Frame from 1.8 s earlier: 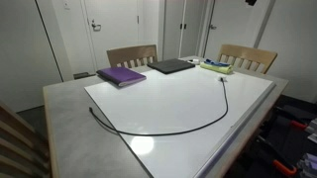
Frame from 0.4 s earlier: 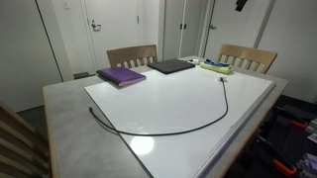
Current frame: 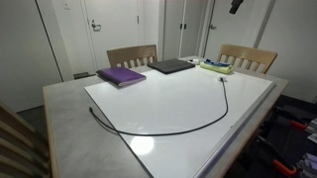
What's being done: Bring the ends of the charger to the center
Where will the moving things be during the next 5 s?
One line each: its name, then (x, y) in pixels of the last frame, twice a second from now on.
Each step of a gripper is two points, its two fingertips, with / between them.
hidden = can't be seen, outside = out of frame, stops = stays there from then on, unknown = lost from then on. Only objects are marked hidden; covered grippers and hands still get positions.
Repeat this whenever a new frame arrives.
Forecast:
gripper: (231, 13)/(234, 6) (223, 20)/(226, 12) (208, 33)/(211, 29) (186, 48)/(185, 48) (173, 57)/(171, 60) (174, 56)/(171, 59) (170, 56)/(165, 61) (152, 60)/(146, 67) (137, 70)/(129, 78) (129, 76)/(116, 85) (128, 78)/(112, 89)

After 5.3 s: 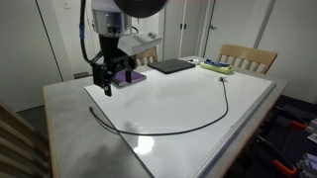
black charger cable with white plug: (172, 117) (172, 117) (172, 117) (172, 117) (172, 117) (172, 117) (170, 117) (169, 118) (169, 116) (172, 109) (176, 105)
gripper: (127, 83)/(109, 95) (124, 98)/(102, 111) (117, 109)/(91, 122) (109, 120)/(82, 134) (107, 121)/(81, 135) (106, 122)/(81, 135) (99, 124)/(86, 131) (94, 127)/(93, 128) (92, 123)/(91, 123) (104, 98)/(103, 98) (118, 85)/(117, 86)

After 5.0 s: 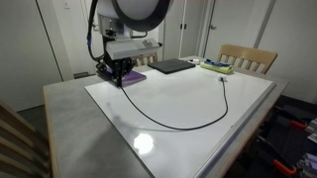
black charger cable with white plug: (176, 105) (177, 105) (182, 106) (186, 106) (190, 104) (190, 104) (192, 103) (194, 100) (195, 99) (197, 99) (198, 101)
gripper: (118, 85)/(117, 86) (118, 86)/(117, 86) (135, 85)/(134, 85) (145, 85)/(144, 85) (156, 81)/(156, 81) (157, 81)/(156, 81) (163, 80)/(163, 80) (170, 80)/(169, 80) (176, 80)/(176, 80) (185, 82)/(185, 82) (187, 87)/(187, 86)

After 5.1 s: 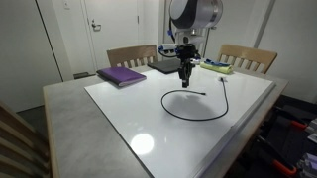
gripper: (186, 87)/(187, 86) (185, 82)/(185, 77) (198, 72)/(191, 68) (198, 72)/(191, 69) (206, 69)/(192, 67) (210, 67)/(194, 67) (227, 64)/(210, 68) (235, 61)/(217, 67) (235, 61)/(218, 67) (236, 64)/(219, 68) (232, 69)/(215, 70)

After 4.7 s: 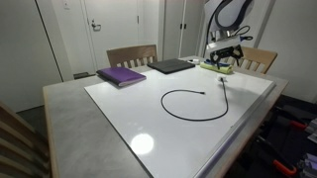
gripper: (237, 65)/(220, 69) (231, 71)/(214, 71) (234, 74)/(217, 74) (239, 77)/(223, 77) (237, 80)/(221, 78) (235, 80)/(219, 77) (228, 77)/(213, 75) (224, 76)/(209, 74) (233, 78)/(217, 78) (236, 80)/(222, 79) (233, 80)/(224, 80)

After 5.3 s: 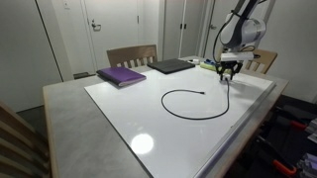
black charger cable with white plug: (199, 101) (198, 101) (197, 102) (196, 102) (194, 102) (193, 103) (192, 103) (191, 103) (190, 104) stops
gripper: (231, 79)/(222, 80) (223, 77)/(214, 79) (221, 78)/(213, 80) (206, 78)/(199, 81) (194, 78)/(189, 82) (193, 79)/(188, 82) (182, 83)/(179, 87) (180, 83)/(178, 88) (173, 84)/(173, 89) (169, 85)/(172, 90) (165, 89)/(169, 94)

